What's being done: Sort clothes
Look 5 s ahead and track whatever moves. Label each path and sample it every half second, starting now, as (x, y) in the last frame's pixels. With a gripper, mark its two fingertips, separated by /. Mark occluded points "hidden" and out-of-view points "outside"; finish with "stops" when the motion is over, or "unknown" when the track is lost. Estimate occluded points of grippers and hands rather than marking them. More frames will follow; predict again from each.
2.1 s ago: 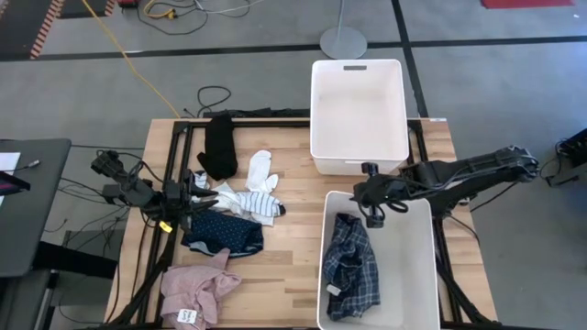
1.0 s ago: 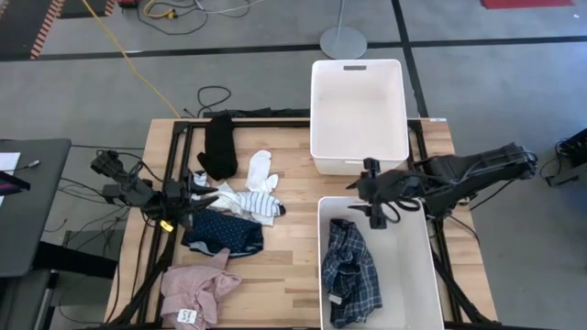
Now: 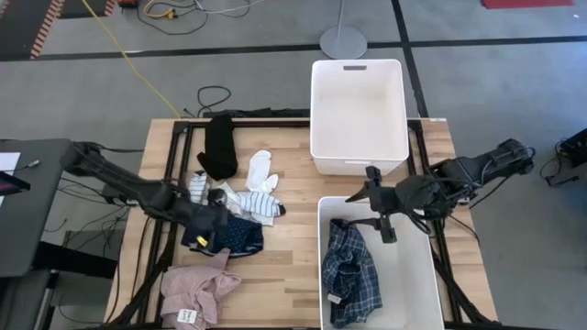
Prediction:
navy dotted shorts: (223, 234) (223, 234) (223, 234) (223, 234) (226, 237) (227, 238) (231, 242) (238, 241) (248, 233) (253, 209) (257, 196)
robot's left gripper: (233, 217)/(230, 232) (234, 216)/(230, 235) (228, 218)/(224, 240) (228, 218)/(225, 241) (232, 226)/(228, 245) (232, 234)/(230, 241) (239, 236)/(237, 243) (245, 232)/(242, 239) (252, 226)/(249, 233) (260, 211)/(258, 219) (257, 198)/(257, 207)
robot's right gripper: (350, 223)/(346, 202) (352, 226)/(348, 206) (352, 225)/(347, 205) (349, 229)/(345, 208) (351, 234)/(346, 214) (351, 235)/(347, 215) (351, 235)/(347, 215) (350, 236)/(345, 215) (348, 236)/(343, 215) (338, 236)/(333, 215) (321, 213)/(320, 193)

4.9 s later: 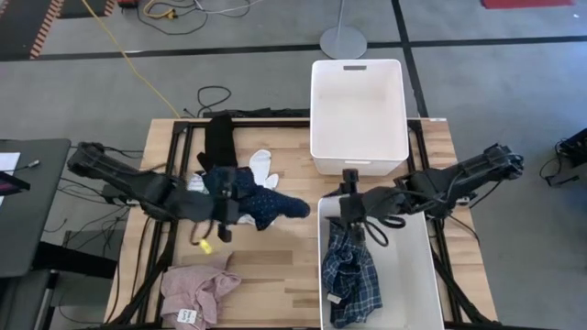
navy dotted shorts: (255, 195) (267, 199) (276, 200) (283, 204) (289, 209) (293, 214) (300, 216) (322, 223) (352, 240) (368, 254) (379, 262)
robot's left gripper: (258, 197)/(257, 206) (266, 200)/(265, 210) (275, 195)/(273, 206) (284, 199)/(281, 210) (292, 201)/(289, 211) (299, 202)/(294, 217) (296, 197)/(292, 214) (286, 197)/(282, 213) (277, 205)/(272, 219) stops
robot's right gripper: (324, 218)/(322, 198) (300, 210)/(299, 189) (287, 213)/(286, 192) (288, 224)/(287, 195) (290, 231)/(289, 200) (290, 226)/(289, 209) (292, 219)/(292, 216) (318, 222)/(318, 220) (367, 256)/(367, 254) (378, 255)/(378, 252) (370, 256)/(370, 254)

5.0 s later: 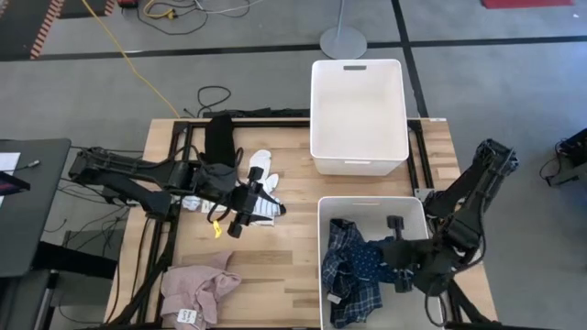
navy dotted shorts: (379, 262) (367, 251) (358, 245) (354, 246) (349, 248) (349, 248) (349, 248) (350, 248) (356, 247) (362, 245) (364, 245)
striped sock: (261, 204) (261, 204) (261, 204) (261, 204) (261, 204) (262, 202) (266, 194) (267, 195) (271, 198) (276, 201) (282, 199)
robot's left gripper: (277, 204)/(272, 218) (276, 203)/(271, 217) (272, 207)/(267, 220) (260, 214)/(256, 226) (250, 203)/(247, 215) (251, 195)/(249, 206) (256, 194)/(255, 197) (255, 193)/(255, 193) (267, 193)/(267, 193) (276, 192)/(276, 192) (279, 190)/(279, 190)
robot's right gripper: (370, 256)/(370, 254) (364, 240)/(365, 238) (360, 242)/(360, 240) (358, 246)/(360, 240) (350, 256)/(351, 240) (352, 266)/(351, 248) (353, 268)/(351, 250) (352, 267)/(351, 249) (355, 265)/(353, 247) (373, 257)/(371, 240) (368, 252)/(367, 235)

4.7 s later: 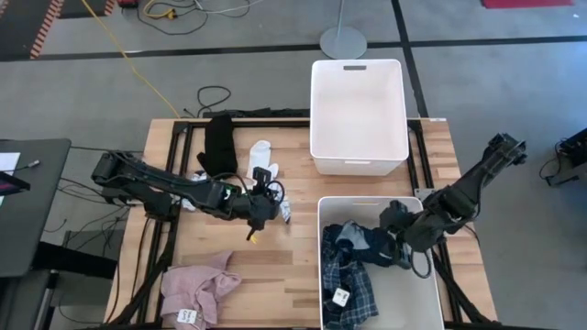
striped sock: (278, 202) (284, 196) (289, 192) (292, 188) (293, 185) (296, 184) (305, 206) (303, 211) (298, 210) (304, 198) (320, 174)
robot's left gripper: (278, 192)/(278, 192) (281, 188)/(281, 188) (286, 187)/(286, 187) (290, 180)/(290, 180) (291, 178)/(291, 178) (293, 177)/(293, 177) (302, 195)/(302, 195) (304, 202)/(304, 202) (304, 207)/(304, 207) (298, 190)/(297, 192) (275, 178)/(274, 192)
robot's right gripper: (376, 252)/(376, 236) (363, 251)/(361, 233) (352, 246)/(349, 225) (329, 237)/(330, 217) (324, 225)/(328, 205) (320, 219)/(324, 199) (315, 203)/(321, 184) (310, 208)/(313, 188) (298, 208)/(300, 196) (304, 195)/(304, 195) (315, 181)/(315, 181)

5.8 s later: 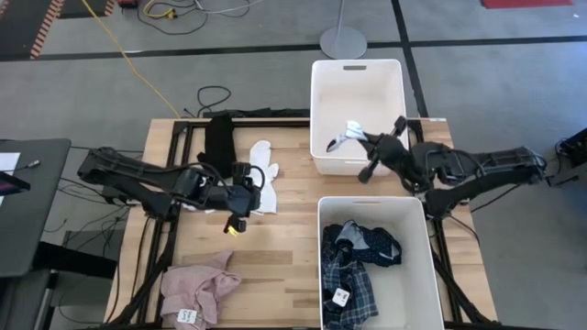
striped sock: (347, 135) (348, 131) (348, 128) (346, 135) (342, 145) (339, 154) (338, 161) (336, 168) hidden hidden hidden
white plastic bin: (359, 116) (359, 116) (359, 116) (360, 117) (361, 117) (362, 120) (363, 124) (364, 128) (364, 135) (363, 140) (363, 140)
robot's left gripper: (261, 189)/(260, 201) (258, 198)/(257, 210) (256, 206)/(253, 218) (257, 208)/(254, 219) (256, 208)/(254, 219) (256, 208)/(254, 219) (256, 208)/(254, 219) (256, 208)/(254, 219) (256, 206)/(254, 217) (253, 197)/(253, 208) (265, 203)/(264, 213)
robot's right gripper: (352, 134)/(353, 134) (353, 121)/(353, 120) (355, 122)/(355, 122) (351, 139)/(351, 139) (341, 151)/(341, 150) (341, 152)/(342, 149) (344, 156)/(347, 152) (342, 170)/(344, 165) (344, 177)/(346, 172) (335, 169)/(336, 162) (330, 191)/(330, 183)

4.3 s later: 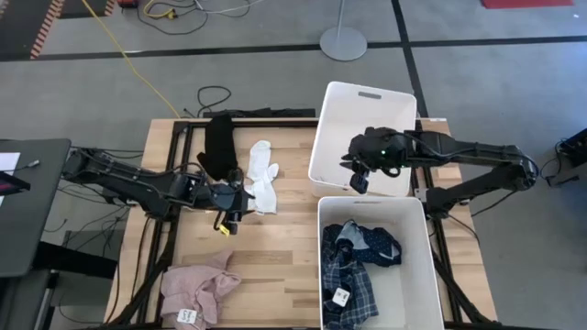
white sock: (259, 164) (259, 164) (259, 164) (259, 164) (262, 171) (268, 182) (269, 194) (268, 205) stops
white sock: (265, 189) (265, 189) (265, 189) (266, 189) (268, 191) (272, 195) (271, 207) (268, 221) (270, 218) (272, 215) (285, 197)
robot's left gripper: (255, 198)/(254, 210) (261, 201)/(260, 212) (269, 207)/(267, 217) (276, 208)/(275, 216) (275, 209)/(275, 210) (277, 203)/(277, 203) (266, 204)/(266, 204) (266, 211)/(266, 211) (268, 206)/(268, 206) (269, 205)/(269, 205) (266, 206)/(265, 207)
robot's right gripper: (339, 166)/(341, 160) (331, 180)/(332, 173) (330, 204)/(330, 197) (323, 218)/(322, 211) (323, 223)/(322, 216) (318, 233)/(316, 225) (292, 229)/(289, 212) (281, 227)/(279, 209) (275, 235)/(272, 218) (271, 222)/(270, 216) (276, 204)/(276, 204)

